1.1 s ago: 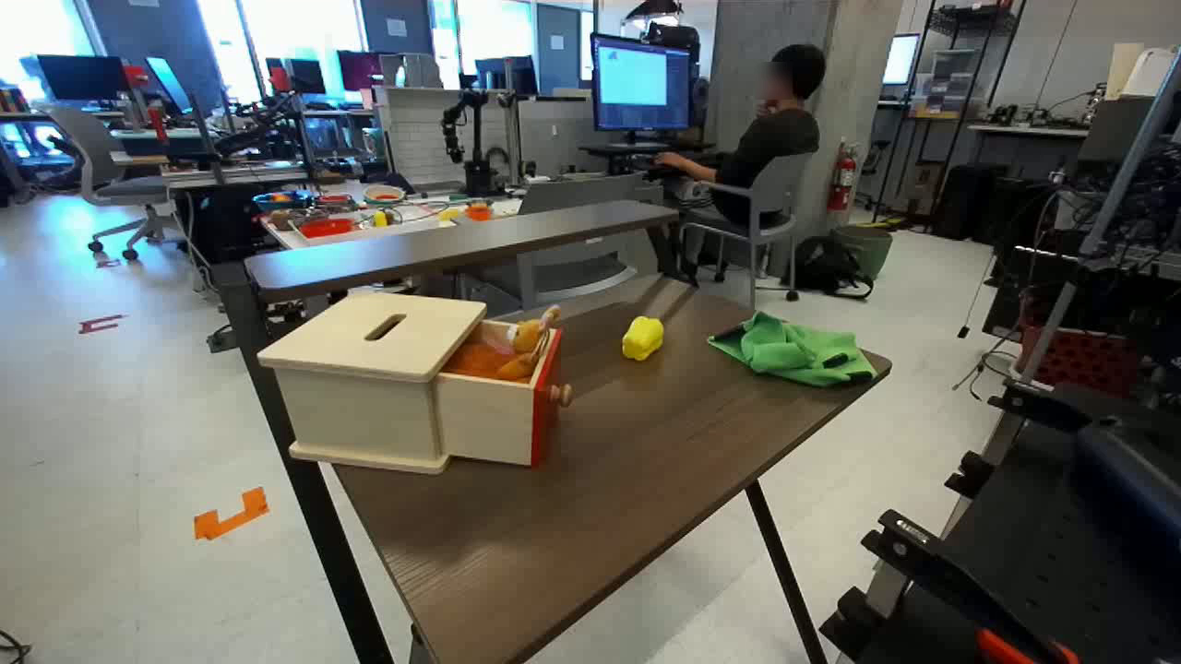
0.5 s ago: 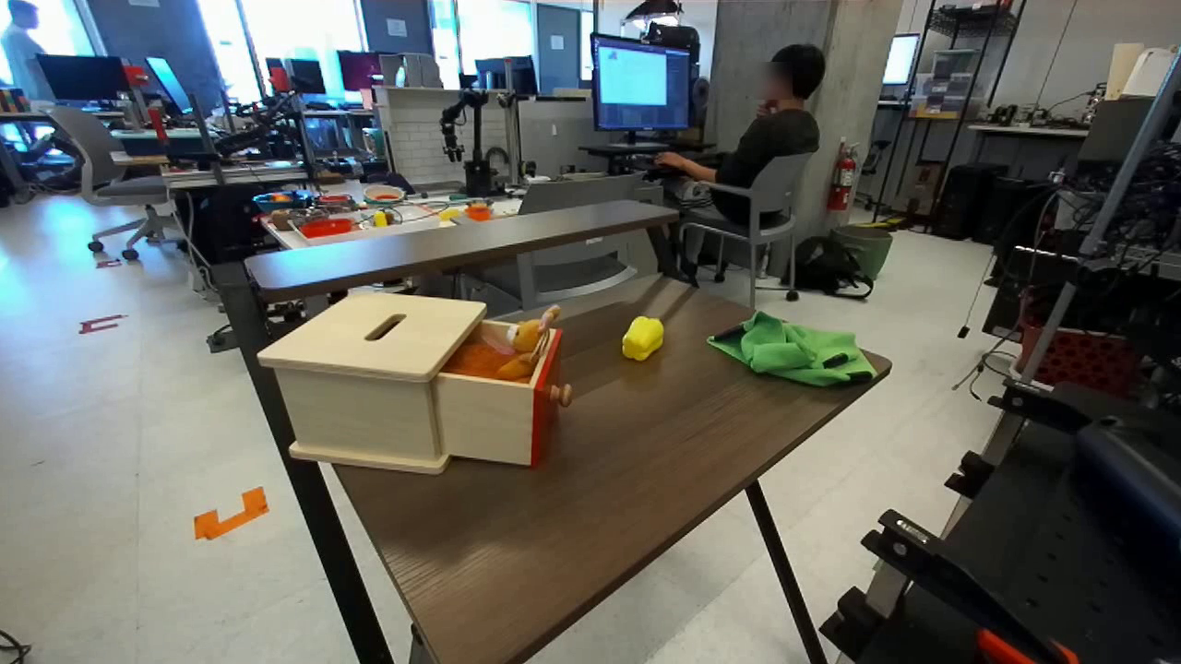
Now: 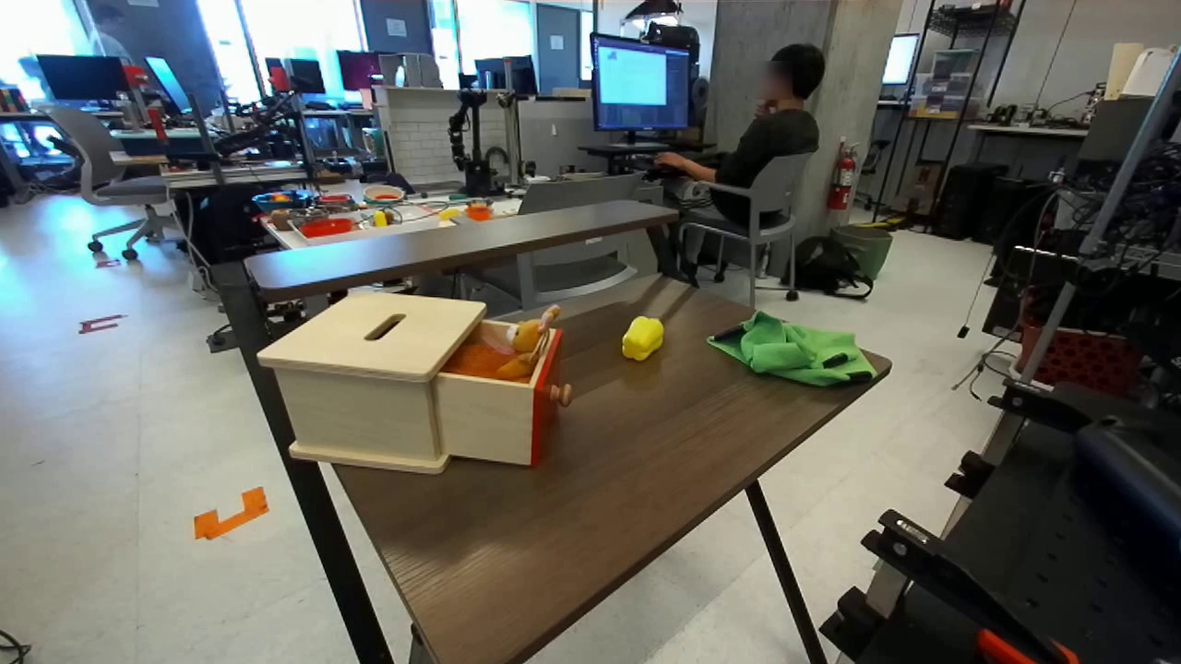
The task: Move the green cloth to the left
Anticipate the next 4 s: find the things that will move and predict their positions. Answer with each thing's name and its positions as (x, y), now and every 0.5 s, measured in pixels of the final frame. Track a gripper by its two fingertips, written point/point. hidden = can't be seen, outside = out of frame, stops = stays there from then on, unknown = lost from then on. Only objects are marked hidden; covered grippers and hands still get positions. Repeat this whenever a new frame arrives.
green cloth: (794, 350) (794, 350) (794, 350) (794, 350) (794, 350) (795, 353) (784, 365) (737, 391) (689, 417)
gripper: outside (869, 78)/(767, 70) (888, 211)/(802, 202) (887, 283)/(810, 271) (872, 328)/(802, 314) (854, 354)/(784, 340) (848, 380)/(778, 366) (810, 395)/(737, 383) (753, 429)/(673, 423)

